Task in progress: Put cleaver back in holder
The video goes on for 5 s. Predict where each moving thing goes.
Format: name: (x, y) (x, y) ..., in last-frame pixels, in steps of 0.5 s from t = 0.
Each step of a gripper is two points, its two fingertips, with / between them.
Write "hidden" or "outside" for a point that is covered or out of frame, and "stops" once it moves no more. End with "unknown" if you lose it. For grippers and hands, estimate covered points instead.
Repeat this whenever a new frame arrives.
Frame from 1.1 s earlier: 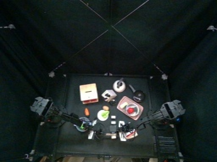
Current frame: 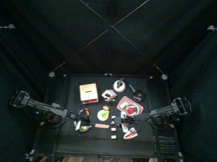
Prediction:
toy cleaver with black handle: (100, 126) (96, 106) (94, 95) (97, 95) (98, 95) (99, 95) (100, 95) (100, 94) (100, 94) (101, 94) (103, 93)
robot's left gripper: (92, 122)/(91, 126) (88, 104)/(88, 107) (87, 95)/(89, 98) (91, 95)/(92, 97) (92, 95)/(93, 97) (92, 95)/(94, 97) (93, 94)/(95, 97) (94, 94)/(96, 96) (95, 92)/(96, 95) (95, 92)/(97, 95) (97, 92)/(99, 94)
robot's right gripper: (115, 127)/(115, 121) (112, 112)/(112, 108) (114, 99)/(114, 99) (113, 96)/(113, 95) (113, 92)/(113, 92) stops

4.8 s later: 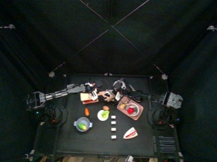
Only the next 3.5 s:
robot's left gripper: (96, 92)/(98, 95) (99, 92)/(100, 94) (99, 91)/(100, 94) (102, 91)/(104, 93) (104, 89)/(107, 94) (105, 89)/(108, 94) (102, 89)/(105, 95) (95, 93)/(97, 99)

